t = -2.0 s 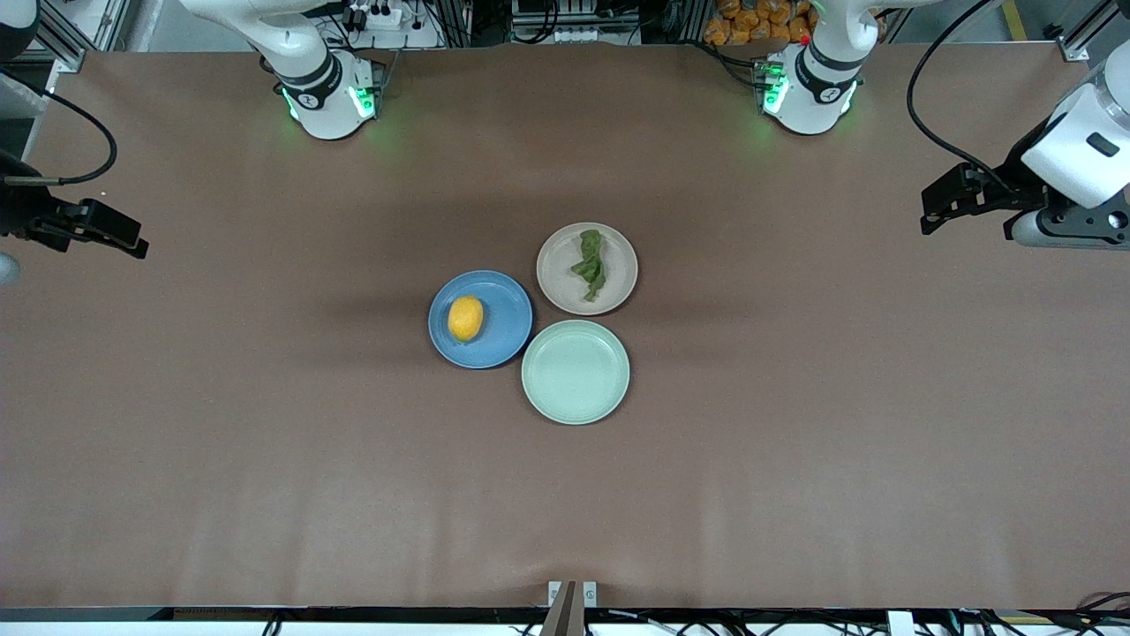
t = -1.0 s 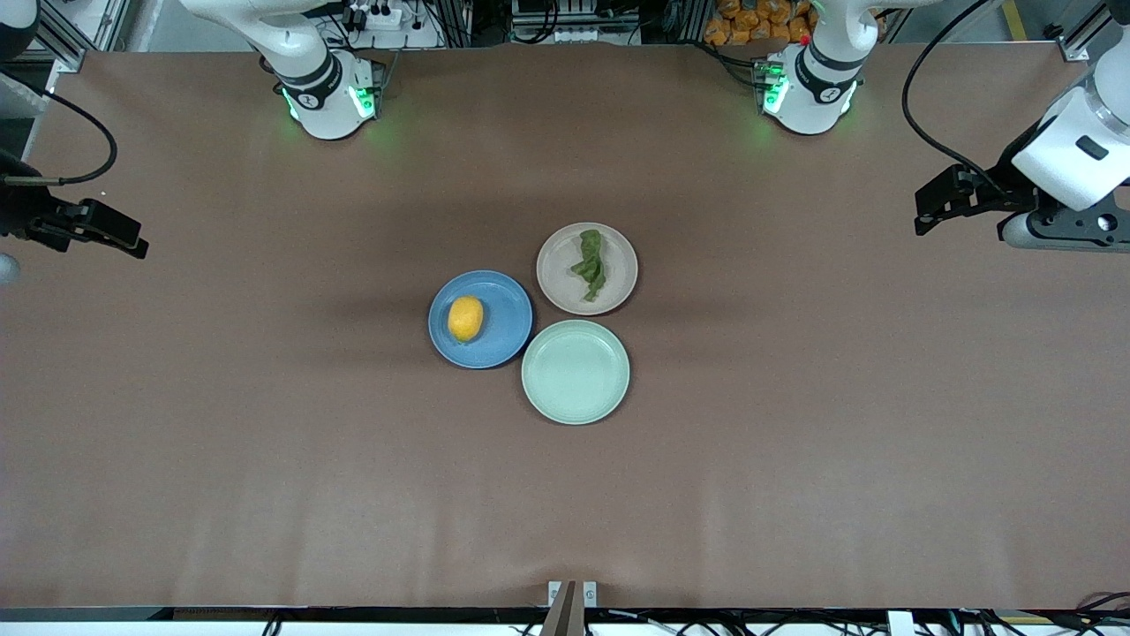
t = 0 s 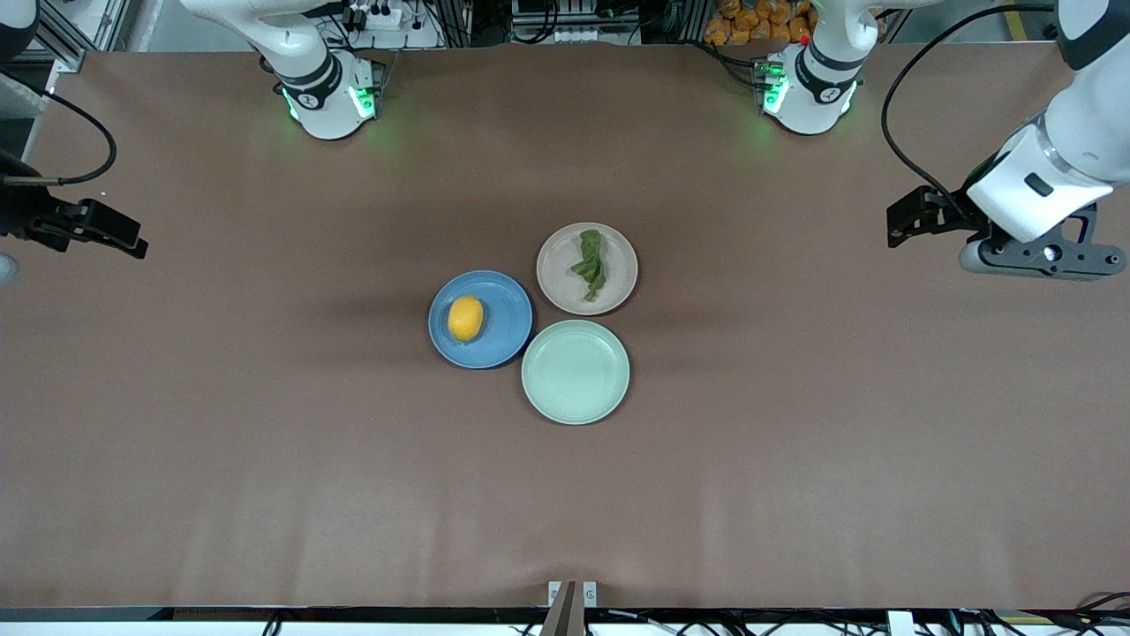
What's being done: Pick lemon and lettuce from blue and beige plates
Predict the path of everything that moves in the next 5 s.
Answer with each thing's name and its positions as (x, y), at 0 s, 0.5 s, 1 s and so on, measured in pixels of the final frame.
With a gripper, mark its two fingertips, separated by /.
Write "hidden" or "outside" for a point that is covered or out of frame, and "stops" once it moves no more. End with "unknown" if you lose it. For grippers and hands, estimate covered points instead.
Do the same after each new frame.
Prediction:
robot's left gripper: (892, 243)/(965, 249) (849, 249)/(918, 258) (741, 255)/(802, 259) (656, 251)/(710, 244) (604, 248)/(653, 237) (579, 263)/(623, 249) (573, 265)/(615, 252) (573, 264)/(614, 251) (572, 268)/(613, 255) (575, 273)/(608, 263) (590, 273)/(592, 272)
robot's right gripper: (72, 245)/(143, 252) (71, 245)/(143, 252) (72, 245)/(143, 252) (106, 252)/(176, 254) (173, 272)/(239, 276) (266, 296)/(324, 306) (341, 313)/(394, 325) (389, 318)/(437, 330) (416, 320)/(462, 333) (435, 313)/(478, 327) (442, 312)/(484, 326)

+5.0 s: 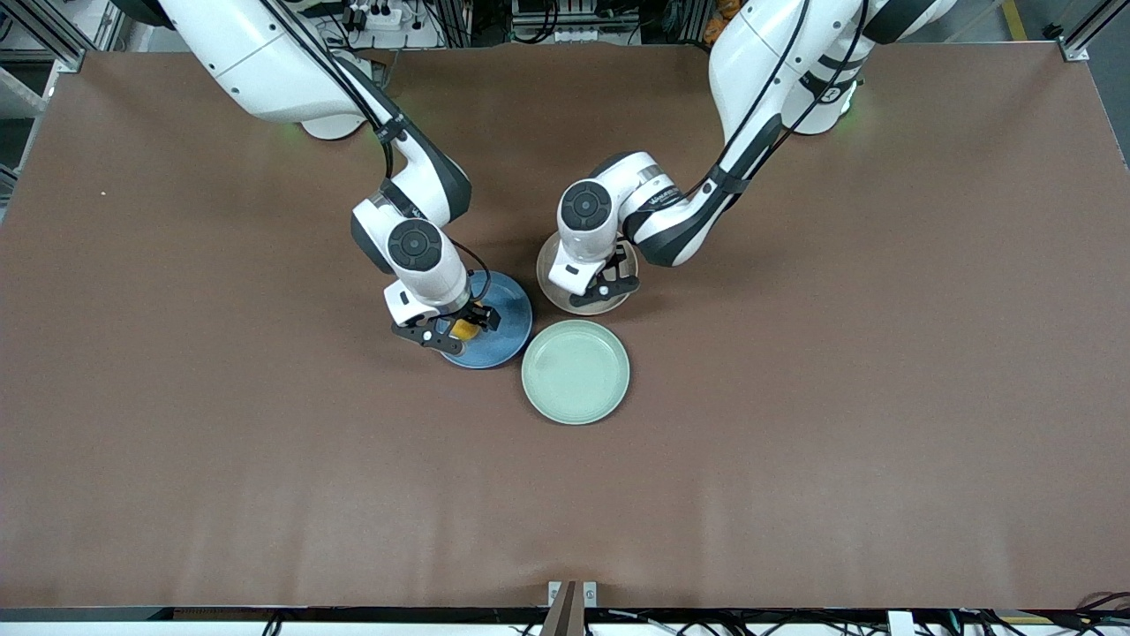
yellow lemon: (466, 318) (466, 319) (466, 319) (466, 321) (454, 325) (412, 324) (359, 327) (288, 321) (262, 318) (270, 318) (284, 323)
green lettuce leaf: hidden hidden hidden hidden (796, 359) (795, 371) (781, 364) stops
robot's left gripper: (590, 273)/(593, 272) (592, 276)/(594, 275) (627, 304)/(629, 304) (696, 344)/(698, 343) (774, 373)/(776, 373) (787, 388)/(797, 387) (773, 395)/(818, 390) (778, 402)/(830, 395) (779, 377)/(831, 369) (799, 319)/(851, 312) (816, 312)/(872, 306)
robot's right gripper: (442, 312)/(485, 326) (447, 312)/(489, 325) (450, 316)/(489, 329) (459, 320)/(484, 329) (447, 327)/(473, 336) (400, 320)/(429, 326) (347, 324)/(378, 327) (279, 318)/(310, 318) (254, 316)/(284, 316) (263, 318)/(292, 318) (276, 326)/(304, 325)

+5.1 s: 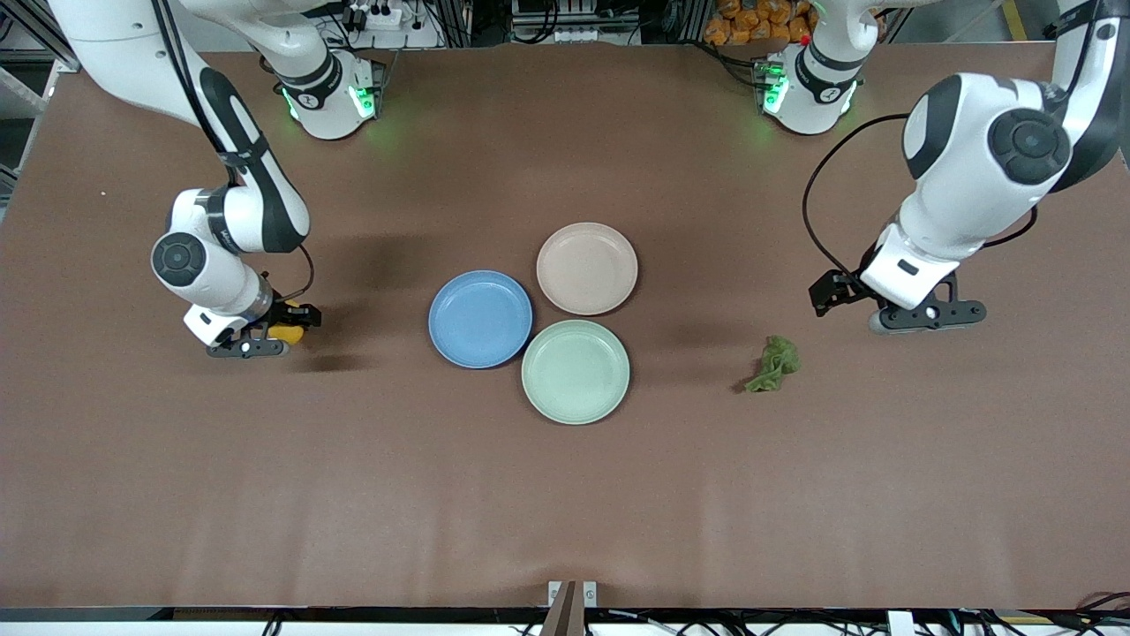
robot's left gripper: (819, 313)/(877, 307) (842, 293)/(907, 293) (870, 250)/(942, 251) (896, 237)/(971, 236) (899, 231)/(974, 229) (900, 218)/(977, 217) stops
robot's right gripper: (278, 328)/(306, 326) (283, 328)/(311, 327) (275, 327)/(316, 326) (258, 328)/(304, 327) (230, 330)/(281, 330) (188, 333)/(246, 333) (142, 307)/(207, 306) (83, 278)/(155, 278) (55, 267)/(131, 267) (51, 260)/(127, 261) (63, 249)/(137, 249)

